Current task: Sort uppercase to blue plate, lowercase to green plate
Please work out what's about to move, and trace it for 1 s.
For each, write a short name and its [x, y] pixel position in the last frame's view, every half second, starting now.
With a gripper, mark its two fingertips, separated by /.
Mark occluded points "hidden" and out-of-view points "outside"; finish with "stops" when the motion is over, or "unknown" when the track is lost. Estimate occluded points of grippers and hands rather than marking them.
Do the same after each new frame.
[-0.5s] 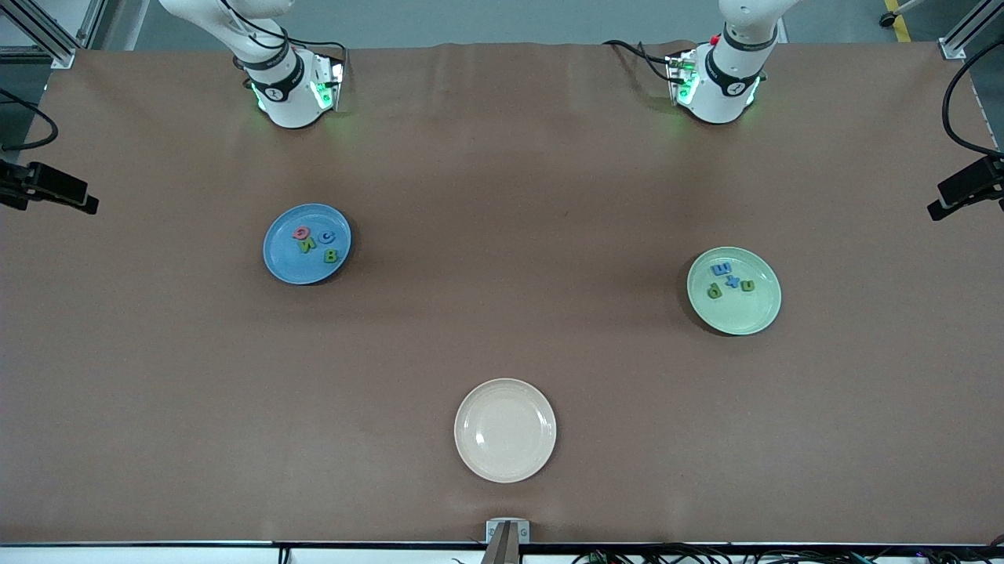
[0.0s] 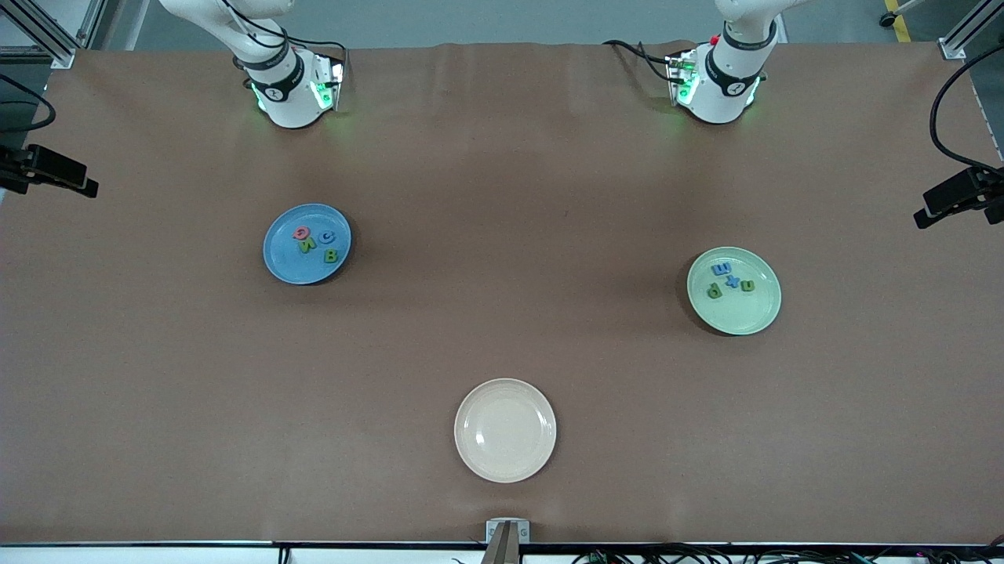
robot's right gripper: [29, 187]/[94, 190] [33, 181]/[98, 184] [39, 170]/[103, 172]

